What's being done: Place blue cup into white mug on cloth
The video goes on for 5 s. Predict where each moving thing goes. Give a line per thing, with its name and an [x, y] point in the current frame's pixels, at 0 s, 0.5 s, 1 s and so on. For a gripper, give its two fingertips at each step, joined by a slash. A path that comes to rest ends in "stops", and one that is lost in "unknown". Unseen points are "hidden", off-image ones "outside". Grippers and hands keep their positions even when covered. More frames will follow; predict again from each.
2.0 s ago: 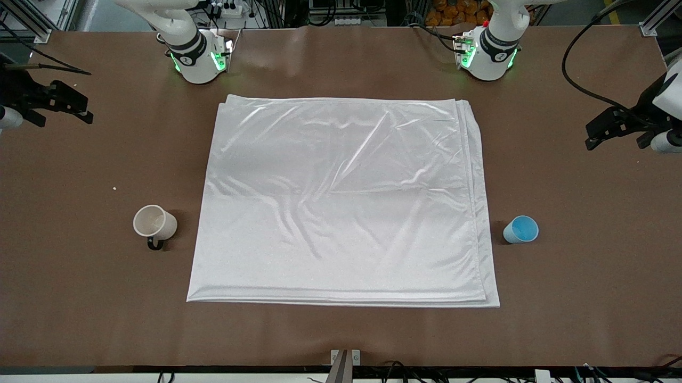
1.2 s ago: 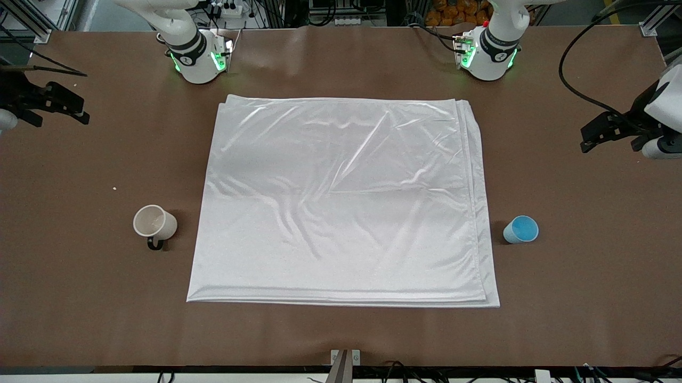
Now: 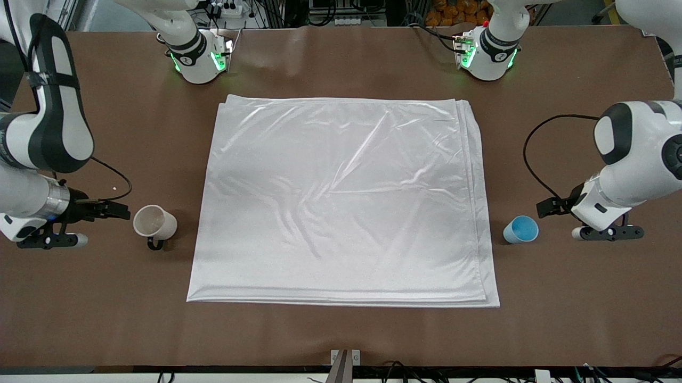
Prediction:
white mug with black handle: [155, 224] [155, 224] [155, 224] [155, 224] [155, 224] [154, 223] [153, 222] [153, 221] [152, 220] [177, 216] [221, 210]
robot's left gripper: [541, 215]/[575, 214] [534, 226]/[564, 224] [526, 228]/[555, 226] [524, 228]/[545, 226] [530, 229]/[532, 229] [529, 229]/[531, 229] [529, 231]/[531, 231] [529, 231]/[530, 231] [531, 231]/[532, 231] [536, 231]/[537, 231] [536, 230]/[538, 230]
robot's right gripper: [95, 218]/[128, 216] [115, 235]/[146, 232] [129, 236]/[159, 232] [129, 240]/[159, 235] [132, 240]/[161, 236] [143, 239]/[157, 237] [146, 239]/[156, 237] [145, 238]/[153, 237] [147, 237]/[153, 237] [168, 232]/[174, 232] [220, 224]/[225, 226]

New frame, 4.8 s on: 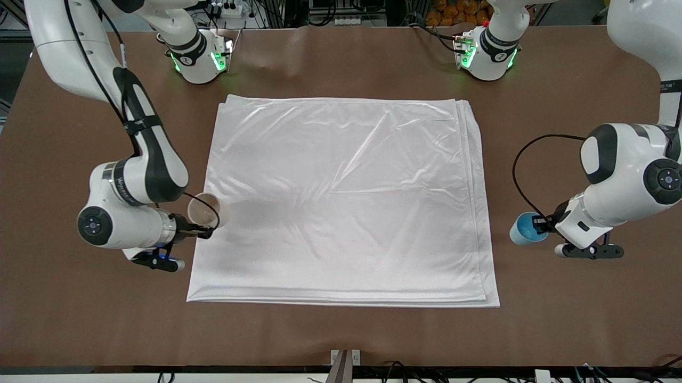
white mug with black handle: [204, 212] [248, 208] [282, 205] [309, 202] [320, 200] stops
blue cup: [529, 228] [513, 222] [480, 212] [441, 199] [416, 190] [390, 188] [354, 185] [332, 185] [323, 189] [318, 190] [317, 192]
robot's left gripper: [539, 231]/[540, 231] [526, 226]/[528, 226] [490, 215]/[492, 215] [452, 202]/[454, 202] [426, 191]/[427, 190] [401, 186]/[403, 186] [366, 182]/[367, 182] [341, 180]/[343, 179] [334, 185]/[335, 184] [329, 186]/[330, 185] [328, 187]/[329, 187]
robot's right gripper: [200, 229]/[206, 230] [239, 223]/[244, 226] [271, 221]/[276, 224] [298, 213]/[303, 217] [300, 210]/[312, 220] [286, 211]/[306, 230] [242, 222]/[267, 234] [202, 223]/[229, 230] [182, 196]/[211, 200] [155, 179]/[185, 180] [140, 146]/[173, 148]

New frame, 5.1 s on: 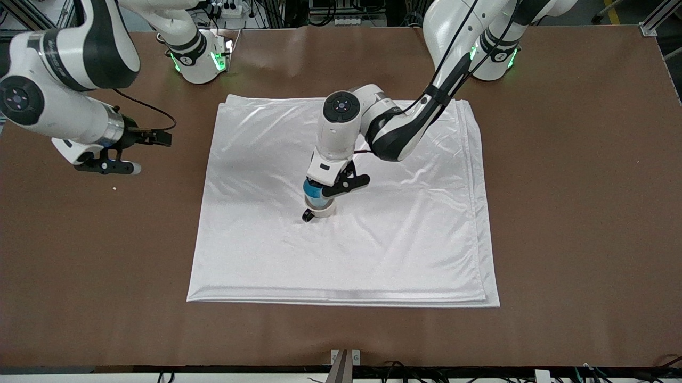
robot's left gripper: [327, 187]/[328, 187] [315, 190]/[335, 183] [314, 185]/[345, 175] [370, 175]/[406, 163] [460, 160]/[503, 153] [513, 153]/[558, 151] [540, 159]/[582, 158] [552, 159]/[595, 158] [559, 157]/[602, 157] [558, 157]/[601, 157] [566, 157]/[610, 156]
robot's right gripper: [135, 140]/[168, 142] [91, 126]/[130, 129] [82, 126]/[122, 129] [81, 129]/[122, 132] [78, 136]/[120, 138] [58, 138]/[100, 143] [40, 141]/[83, 144] [49, 143]/[91, 144] stops

